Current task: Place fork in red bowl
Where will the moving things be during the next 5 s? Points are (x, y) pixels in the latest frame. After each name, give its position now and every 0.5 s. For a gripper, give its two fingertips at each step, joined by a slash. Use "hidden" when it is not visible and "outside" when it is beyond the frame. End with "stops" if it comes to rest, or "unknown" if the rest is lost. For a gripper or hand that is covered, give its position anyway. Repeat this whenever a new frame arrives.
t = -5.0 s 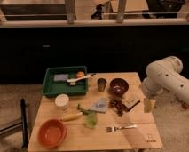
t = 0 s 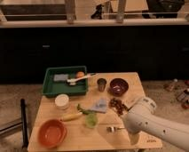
robot's right gripper: (132, 140)/(121, 117) (128, 143)/(118, 120) (126, 142)/(116, 120) (125, 142)/(115, 121) (125, 142)/(115, 120) (124, 141)/(115, 120) (123, 139)/(116, 122) (123, 140)/(116, 121) (123, 139)/(117, 121) (123, 138)/(118, 121) (122, 133)/(119, 124)

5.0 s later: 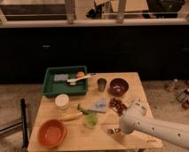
silver metal fork: (121, 130) (118, 128) (116, 126) (113, 124) (110, 122) (107, 120) (104, 118) (102, 116) (99, 114) (96, 112) (93, 110)
robot's right gripper: (122, 133)/(119, 124) (122, 127)/(122, 125) (122, 124)/(122, 122) (121, 120)/(120, 119) (118, 119)/(117, 117) (115, 118)/(114, 116) (111, 118)/(110, 116) (107, 117)/(106, 115) (104, 115)/(103, 113) (100, 114)/(99, 112) (95, 112)/(94, 110)

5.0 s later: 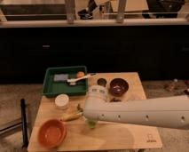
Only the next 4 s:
silver metal fork: (93, 110) (91, 110) (89, 110) (87, 109) (86, 109) (84, 109) (82, 109) (80, 109) (78, 109)
robot's right gripper: (95, 112)/(94, 110) (90, 110)/(89, 108) (85, 108)/(83, 107) (79, 108)/(78, 106) (77, 107)/(76, 105) (76, 106)/(75, 105) stops

